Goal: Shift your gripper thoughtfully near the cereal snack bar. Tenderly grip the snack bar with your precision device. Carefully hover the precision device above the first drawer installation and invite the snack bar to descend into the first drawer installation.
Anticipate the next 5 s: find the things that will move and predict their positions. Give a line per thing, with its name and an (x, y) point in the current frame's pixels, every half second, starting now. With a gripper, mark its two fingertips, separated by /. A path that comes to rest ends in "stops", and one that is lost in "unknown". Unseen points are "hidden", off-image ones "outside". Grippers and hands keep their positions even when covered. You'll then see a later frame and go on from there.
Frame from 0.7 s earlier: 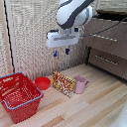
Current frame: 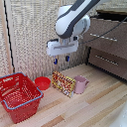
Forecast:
yellow cereal snack box: (64, 84) (64, 84) (64, 84) (64, 84) (64, 82) (65, 70) (65, 52) (68, 32) hidden hidden hidden
gripper: (67, 61)/(57, 62) (67, 69)/(57, 72) (67, 77)/(57, 79) (66, 80)/(59, 81) (64, 78)/(62, 79) (65, 66)/(62, 66) (64, 49)/(62, 49) (66, 30)/(63, 31) (73, 9)/(70, 9) outside outside

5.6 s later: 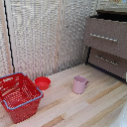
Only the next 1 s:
yellow cereal snack box: (116, 0) (118, 5) (119, 9)

